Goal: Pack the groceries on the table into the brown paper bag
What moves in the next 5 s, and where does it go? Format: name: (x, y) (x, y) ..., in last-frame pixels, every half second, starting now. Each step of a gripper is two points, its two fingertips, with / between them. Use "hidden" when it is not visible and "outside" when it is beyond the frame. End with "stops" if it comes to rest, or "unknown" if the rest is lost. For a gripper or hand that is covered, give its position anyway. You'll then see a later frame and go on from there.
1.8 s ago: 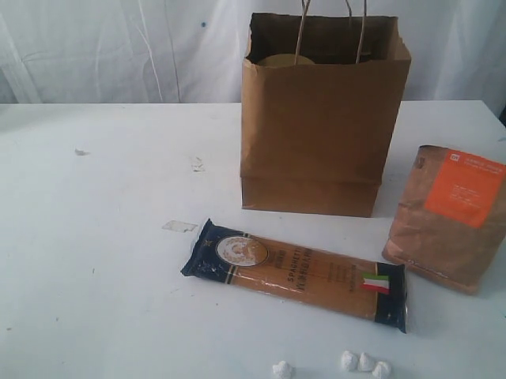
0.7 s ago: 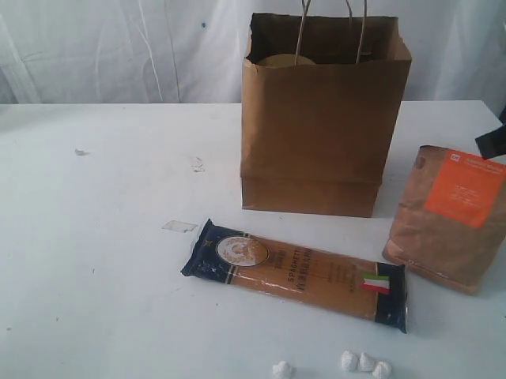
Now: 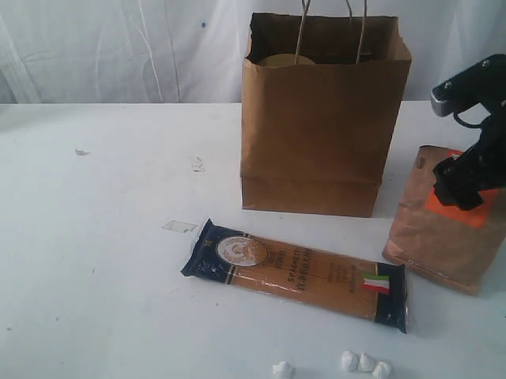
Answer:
brown pouch with orange label: (449, 219) (444, 220) (435, 218) (445, 220) (461, 196) (482, 152) (498, 52) (435, 4) (390, 7) (403, 19) (395, 17)
robot's right gripper: (440, 198)/(499, 166) (421, 227)/(475, 199) (421, 237)/(460, 220) (430, 232)/(463, 219) (463, 189)/(501, 177) (501, 163)/outside outside outside outside (410, 8)/(445, 5) (400, 4)/(436, 1)

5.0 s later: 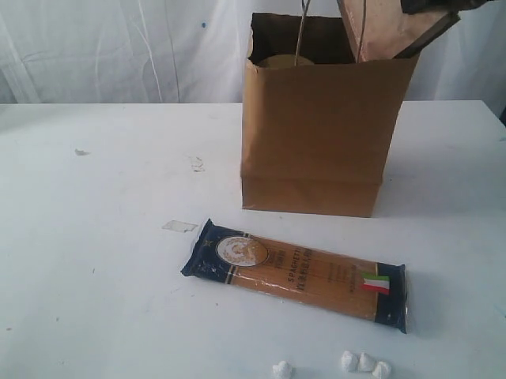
brown pouch with orange label: (395, 17) (316, 95) stops
robot's right gripper: (400, 4)/(436, 1) (394, 7)/(432, 2) (394, 6)/(432, 2) outside outside (439, 71)/(439, 71) (271, 166)/(272, 166) (246, 291)/(249, 284) (249, 295)/(266, 234) (248, 296)/(266, 237) (229, 300)/(257, 237)

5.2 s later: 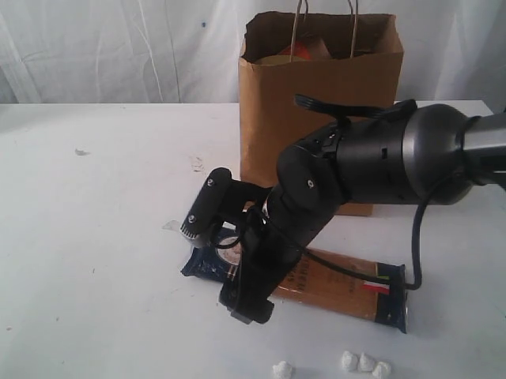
spaghetti packet: (296, 275) (296, 275) (296, 275) (298, 273) (299, 272) (298, 273) (288, 251) (272, 214) (257, 150) hidden hidden
robot's right gripper: (234, 310)/(263, 241) (240, 332)/(270, 265) (240, 304)/(264, 238) (239, 288)/(267, 226) (239, 278)/(274, 227) (245, 293)/(274, 242) (250, 275)/(264, 251) (244, 210)/(257, 193) (247, 142)/(264, 124) outside outside

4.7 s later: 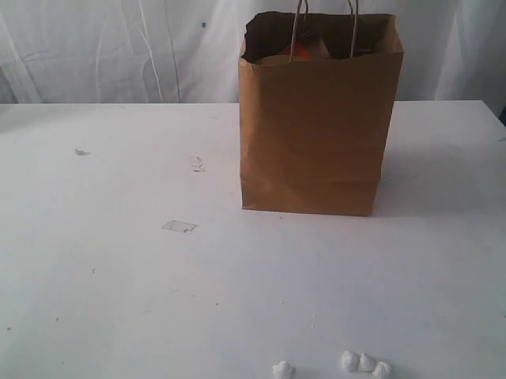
spaghetti packet: hidden (403, 2) (381, 5) (365, 6) (364, 9) (366, 18) (362, 27) (354, 34) (345, 42) (340, 58) (332, 68)
robot's right gripper: outside outside outside outside outside outside outside outside outside outside (331, 4)/(349, 12)

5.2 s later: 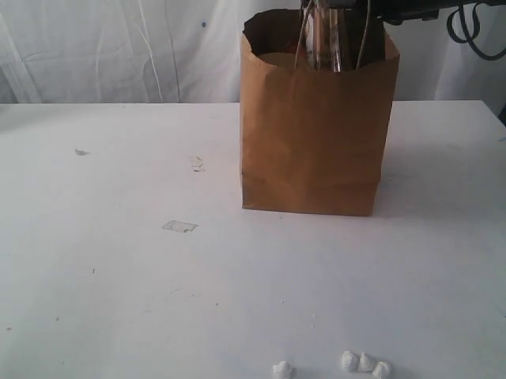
robot's right gripper: (329, 0)/(351, 10) outside/(353, 7) outside (400, 7)/(413, 6) (481, 67)/(481, 67) (424, 227)/(424, 227) (364, 274)/(372, 268) (376, 365)/(385, 352) (373, 370)/(393, 343) outside/(387, 359) outside/(387, 368)

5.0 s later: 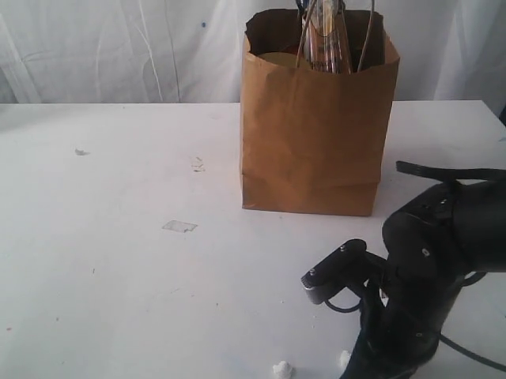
robot's right gripper: outside/(387, 368) (402, 285)/(411, 277) (447, 20)/(457, 21) (379, 4)/(384, 7) outside/(376, 4) (449, 183)/(449, 183) (387, 316)/(387, 315) (365, 367)/(381, 351) (352, 364)/(369, 349) (359, 365)/(365, 360) (351, 338)/(351, 338)

